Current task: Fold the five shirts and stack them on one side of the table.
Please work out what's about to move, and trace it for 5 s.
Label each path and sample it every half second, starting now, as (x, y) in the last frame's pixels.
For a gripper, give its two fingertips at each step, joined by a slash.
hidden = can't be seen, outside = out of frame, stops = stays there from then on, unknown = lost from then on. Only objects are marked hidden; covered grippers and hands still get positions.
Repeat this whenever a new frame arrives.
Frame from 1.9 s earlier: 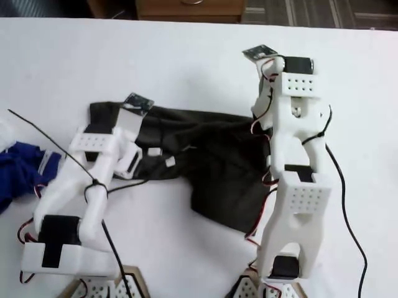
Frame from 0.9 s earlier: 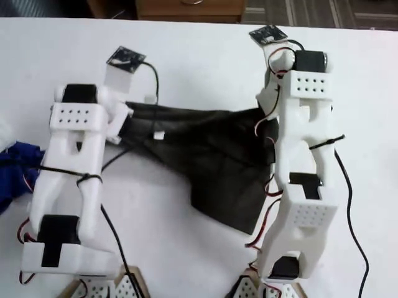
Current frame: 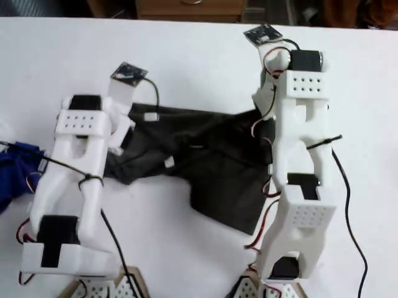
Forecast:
dark olive printed T-shirt: (194, 156) (194, 156) (194, 156) (194, 156) (194, 156) (194, 156) (193, 155) (191, 152) (189, 151) stops
left gripper: (107, 154)/(124, 159) (111, 175)/(128, 180) (112, 175)/(129, 179) (112, 176)/(130, 179) (114, 176)/(130, 178) (117, 176)/(125, 178) (108, 156)/(113, 157) (89, 123)/(94, 123) (85, 112)/(91, 112) (85, 107)/(90, 107) (85, 101)/(90, 101)
right gripper: (261, 115)/(266, 114) (261, 115)/(266, 114) (261, 115)/(266, 114) (261, 115)/(266, 114) (261, 115)/(266, 114) (261, 115)/(266, 114) (264, 111)/(269, 109) (269, 102)/(274, 100) (258, 108)/(263, 106) (244, 118)/(248, 115) (229, 128)/(234, 125)

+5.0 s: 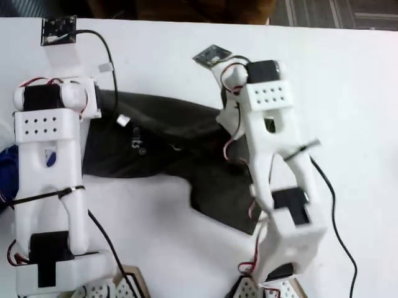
dark olive printed T-shirt: (186, 151) (185, 152) (185, 152) (185, 152) (185, 152) (185, 153) (184, 157) (183, 157) (184, 151) (188, 149) (197, 173)
left gripper: (85, 101)/(90, 101) (85, 100)/(90, 100) (85, 100)/(90, 100) (85, 100)/(90, 100) (85, 99)/(91, 99) (85, 99)/(91, 99) (85, 99)/(91, 99) (80, 98)/(86, 98) (67, 92)/(73, 91) (50, 91)/(57, 91) (27, 142)/(35, 140)
right gripper: (229, 128)/(234, 125) (206, 170)/(218, 161) (212, 165)/(229, 155) (210, 221)/(224, 211) (208, 226)/(221, 216) (212, 231)/(218, 226) (212, 230)/(217, 226) (211, 198)/(216, 194) (236, 142)/(242, 138) (269, 100)/(276, 96) (312, 135)/(320, 132)

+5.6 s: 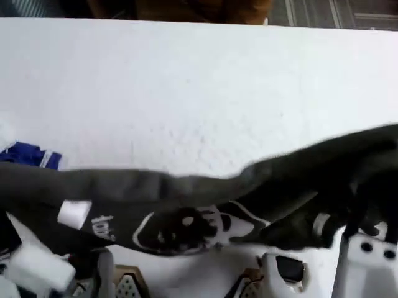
dark olive printed T-shirt: (208, 202) (187, 139) (177, 127) (178, 131) (180, 143) (181, 151) (183, 159) (185, 167) stops
left gripper: (0, 202)/(7, 200) (17, 77)/(25, 75) (72, 49)/(77, 48) (81, 54)/(86, 53) (81, 80)/(86, 80) (80, 102)/(84, 102) (80, 127)/(84, 128) (80, 155)/(83, 157) (80, 173)/(84, 176) (79, 178)/(83, 180) (77, 176)/(84, 181)
right gripper: (364, 177)/(373, 175) (338, 68)/(347, 66) (248, 39)/(254, 38) (241, 49)/(246, 48) (238, 70)/(243, 69) (245, 83)/(250, 82) (253, 117)/(258, 115) (259, 165)/(264, 162) (257, 192)/(262, 189) (252, 206)/(257, 202) (246, 216)/(251, 211)

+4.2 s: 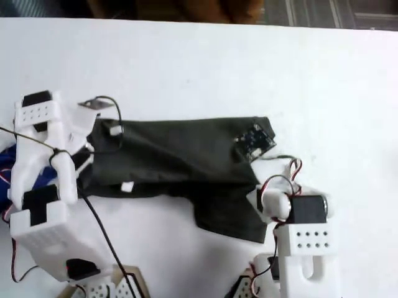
left gripper: (79, 178)/(83, 180) (79, 178)/(83, 180) (74, 173)/(87, 182) (77, 151)/(99, 161) (90, 143)/(112, 151) (96, 146)/(115, 153) (99, 146)/(111, 150) (101, 145)/(106, 148) stops
right gripper: (257, 200)/(262, 196) (249, 210)/(254, 206) (244, 219)/(249, 214) (242, 226)/(252, 215) (245, 232)/(258, 216) (250, 203)/(266, 187) (253, 154)/(272, 142) (247, 124)/(265, 117) (251, 124)/(268, 118) (259, 114)/(277, 108) (245, 146)/(263, 137)

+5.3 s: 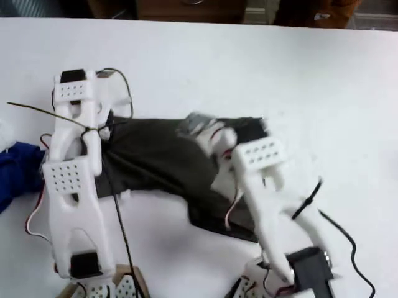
left gripper: (101, 145)/(106, 148) (101, 145)/(106, 148) (101, 145)/(106, 148) (99, 140)/(108, 143) (92, 127)/(111, 132) (90, 121)/(114, 124) (92, 119)/(116, 119) (68, 99)/(96, 99) (50, 101)/(82, 102) (16, 153)/(45, 147) (12, 194)/(35, 187)
right gripper: (223, 194)/(240, 183) (207, 222)/(223, 210) (214, 197)/(232, 186) (223, 171)/(241, 160) (233, 141)/(250, 133) (241, 128)/(257, 121) (248, 126)/(264, 119) (255, 110)/(272, 104) (279, 76)/(300, 71) (304, 110)/(329, 101) (318, 160)/(343, 148)

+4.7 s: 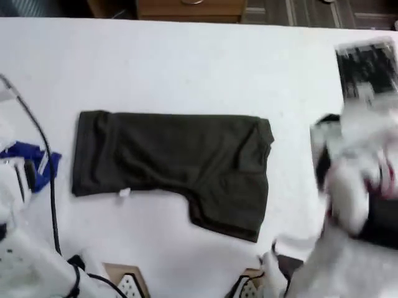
left gripper: (6, 177)/(31, 169) (16, 205)/(37, 199) (46, 200)/(72, 199) (75, 186)/(102, 193) (93, 179)/(118, 189) (98, 179)/(122, 188) (98, 179)/(122, 188) (96, 178)/(119, 186) (92, 175)/(113, 182) (87, 172)/(106, 179) (84, 171)/(103, 176)
right gripper: (315, 133)/(341, 120) (321, 177)/(345, 166) (313, 191)/(338, 187) (306, 182)/(329, 179) (259, 202)/(277, 191) (215, 227)/(229, 211) (204, 232)/(217, 218) (202, 227)/(214, 216) (200, 219)/(209, 210) (198, 210)/(204, 205) (197, 205)/(201, 201)

